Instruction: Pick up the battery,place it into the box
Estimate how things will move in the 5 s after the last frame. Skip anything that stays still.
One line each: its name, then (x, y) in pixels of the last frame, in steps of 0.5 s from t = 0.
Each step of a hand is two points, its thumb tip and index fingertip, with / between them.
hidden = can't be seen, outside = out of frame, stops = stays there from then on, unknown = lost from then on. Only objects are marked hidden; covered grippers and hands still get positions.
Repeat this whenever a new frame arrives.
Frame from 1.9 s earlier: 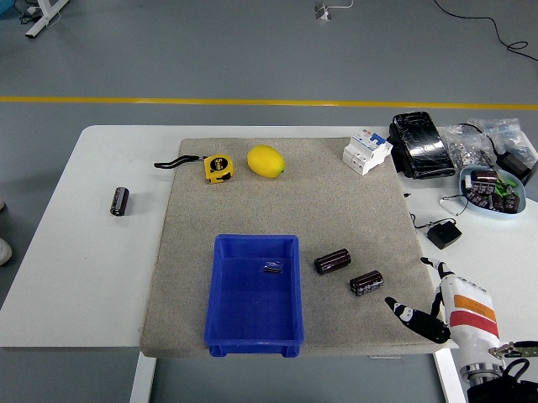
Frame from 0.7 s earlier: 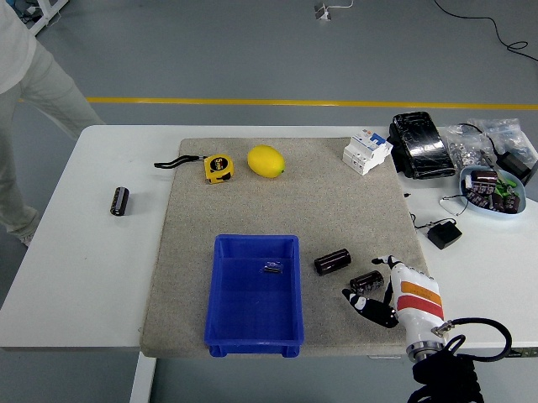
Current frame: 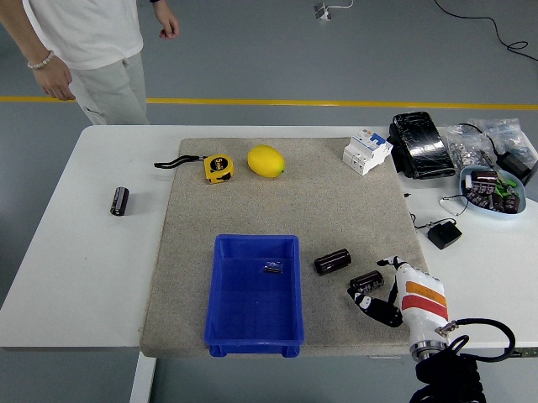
short black cylindrical battery: (367, 283) (367, 283) (367, 283) (367, 283) (365, 281) (361, 279) (361, 277) (358, 275) (359, 274) stops
white five-fingered robot hand: (348, 290)/(377, 264) (350, 290)/(382, 258) (346, 291)/(380, 256) (340, 288)/(372, 252) (343, 292)/(372, 255) (344, 292)/(371, 256) (345, 289)/(373, 254) (339, 287)/(369, 253) (341, 283)/(372, 250) (342, 278)/(373, 246) (341, 279)/(373, 245)
human hand with bead bracelet on the left: (71, 81)/(74, 98) (119, 93)/(118, 108) (161, 69)/(160, 82) (179, 25)/(177, 36) outside outside outside (192, 78)/(189, 85) (259, 87)/(260, 100) (317, 151)/(321, 171) (320, 234)/(332, 246)
human hand with black watch on the right: (168, 35)/(172, 38) (212, 32)/(217, 34) (277, 35)/(281, 39) (295, 33)/(299, 36) outside outside outside outside outside outside outside

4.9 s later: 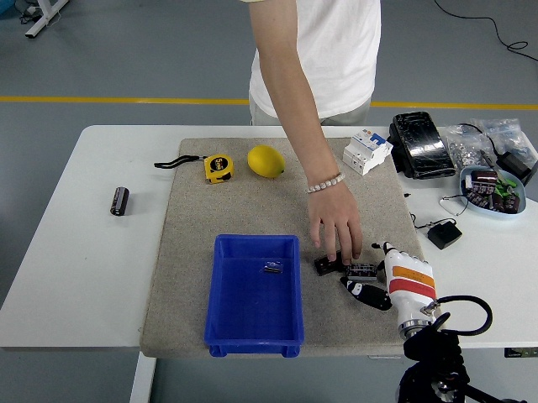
short black cylindrical battery: (361, 272) (368, 273) (371, 273) (372, 275) (373, 276) (373, 275) (370, 270) (337, 253) (270, 281) (264, 309) (274, 330)
white five-fingered robot hand: (340, 279)/(372, 245) (345, 279)/(375, 246) (348, 279)/(376, 246) (352, 279)/(376, 258) (355, 278)/(375, 267) (356, 277)/(375, 268) (353, 272)/(371, 262) (319, 257)/(336, 244) (254, 291)/(266, 269) (224, 305)/(239, 272) (210, 303)/(228, 262)
human hand with bead bracelet on the left: (317, 246)/(332, 259) (333, 184)/(333, 192) (266, 112)/(260, 119) outside outside outside outside outside outside outside outside

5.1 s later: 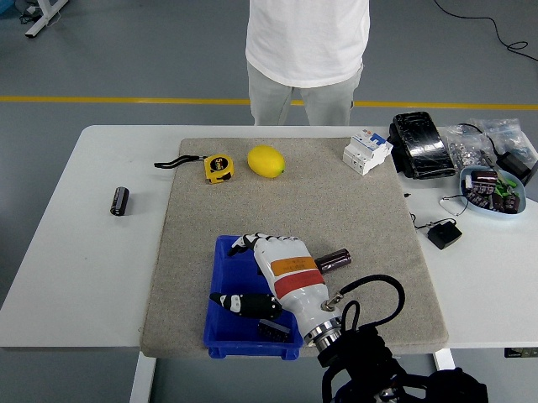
white five-fingered robot hand: (210, 296)/(229, 254) (277, 233)/(291, 189) (306, 265)/(298, 220) (327, 267)/(317, 229) (335, 273)/(324, 238) (330, 267)/(324, 246) (330, 264)/(326, 252) (334, 262)/(330, 250) (336, 264)/(332, 250) (338, 264)/(334, 250) (342, 262)/(337, 247)
human hand with bead bracelet on the left: outside outside outside outside outside (263, 18)/(266, 29) (170, 26)/(176, 34) (66, 30)/(72, 36) outside outside outside
human hand with black watch on the right: outside outside outside outside outside (244, 12)/(241, 23) (149, 17)/(148, 28) (41, 16)/(43, 26) outside outside outside

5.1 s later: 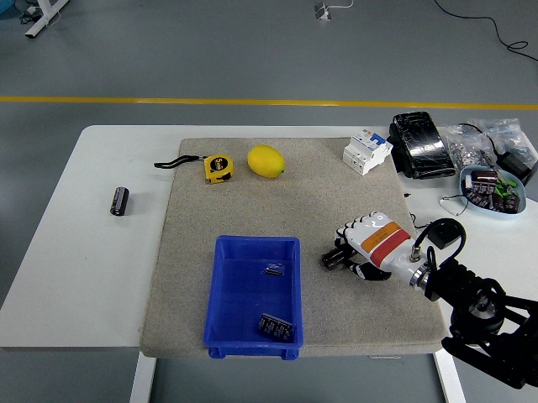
long dark cylindrical battery: (339, 255) (340, 251) (344, 258) (343, 257) (343, 257) (344, 257) (344, 258) (343, 257) (342, 251) (331, 237) (293, 244)
white five-fingered robot hand: (343, 261)/(338, 247) (346, 256)/(340, 241) (346, 263)/(340, 249) (344, 264)/(328, 242) (341, 266)/(327, 243) (340, 267)/(334, 252) (340, 267)/(333, 254) (340, 266)/(332, 252) (340, 262)/(332, 245) (328, 247)/(320, 231) (293, 254)/(282, 237)

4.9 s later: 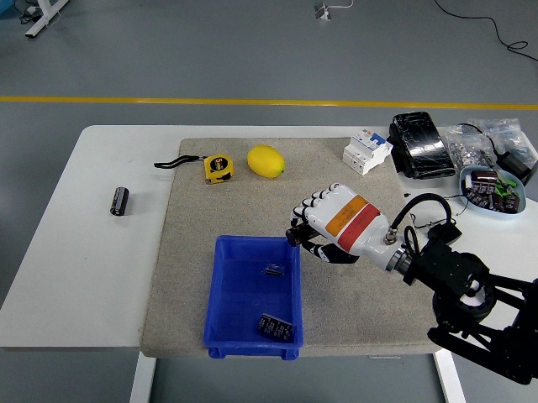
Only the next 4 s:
short black cylindrical battery: (276, 327) (276, 327) (274, 327) (276, 315) stops
long dark cylindrical battery: (304, 233) (248, 290) (242, 323) (265, 333) stops
white five-fingered robot hand: (303, 243)/(293, 226) (253, 301)/(235, 284) (256, 310)/(224, 275) (264, 251)/(234, 208) (308, 180)/(295, 123) (358, 167)/(360, 124) (441, 131)/(430, 116) (500, 121)/(471, 119) (514, 136)/(483, 133)

